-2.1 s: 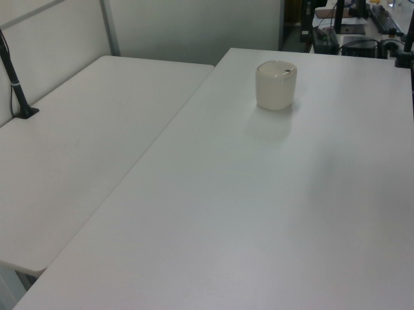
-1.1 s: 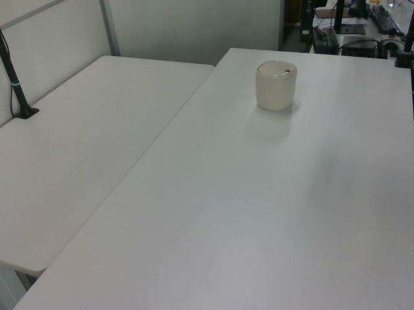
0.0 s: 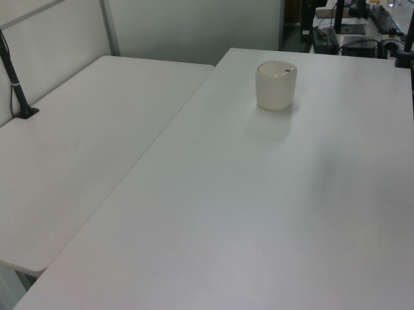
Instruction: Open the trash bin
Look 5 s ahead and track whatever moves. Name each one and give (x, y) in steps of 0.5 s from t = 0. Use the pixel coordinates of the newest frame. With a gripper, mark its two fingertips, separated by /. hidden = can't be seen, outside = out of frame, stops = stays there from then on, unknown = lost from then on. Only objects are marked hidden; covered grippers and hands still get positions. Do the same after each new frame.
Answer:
gripper: (305, 32)/(305, 42) (300, 32)/(299, 35) (297, 28)/(297, 29) (282, 44)/(282, 44) (280, 49)/(280, 49) (288, 61)/(288, 62) (287, 68)/(287, 68) (287, 52)/(287, 52) (289, 37)/(288, 37) (293, 42)/(293, 43) (302, 46)/(302, 47)

